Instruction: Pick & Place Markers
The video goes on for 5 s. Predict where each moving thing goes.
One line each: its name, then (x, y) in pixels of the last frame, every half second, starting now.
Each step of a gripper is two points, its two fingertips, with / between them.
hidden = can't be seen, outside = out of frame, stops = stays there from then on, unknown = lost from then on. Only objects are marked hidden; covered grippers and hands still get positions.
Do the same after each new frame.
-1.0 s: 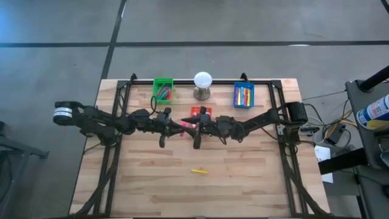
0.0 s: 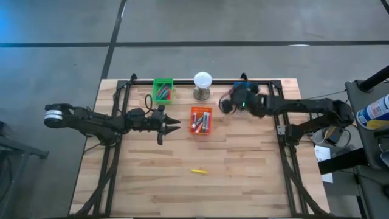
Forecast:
yellow marker: (199, 172) (199, 172) (199, 172) (199, 172) (199, 172) (199, 172) (199, 172) (173, 117) (162, 92) stops
robot's left gripper: (180, 122)/(180, 126) (180, 122)/(180, 126) (180, 122)/(180, 127) (179, 139)/(178, 141) (185, 155)/(185, 156) (193, 169)/(192, 174) (193, 170)/(193, 172) (171, 123)/(172, 123) (156, 90)/(157, 90) (157, 91)/(159, 92) (164, 103)/(165, 103)
robot's right gripper: (227, 92)/(229, 91) (243, 84)/(245, 84) (245, 89)/(249, 88) (236, 108)/(236, 108) (227, 126)/(227, 126) (226, 126)/(226, 126) (226, 127)/(226, 126) (226, 127)/(226, 127) (226, 127)/(226, 126) (227, 127)/(227, 126) (226, 134)/(226, 134)

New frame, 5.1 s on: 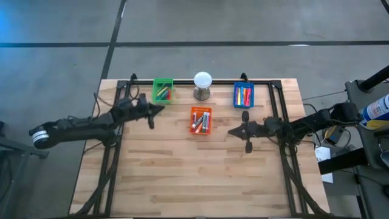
robot's left gripper: (164, 106)/(164, 106) (157, 114)/(157, 114) (152, 116)/(152, 116) (151, 112)/(151, 112) stops
robot's right gripper: (227, 133)/(227, 133) (235, 126)/(235, 126) (242, 123)/(242, 123) (247, 116)/(247, 116) (246, 116)/(246, 116) (243, 119)/(243, 119) stops

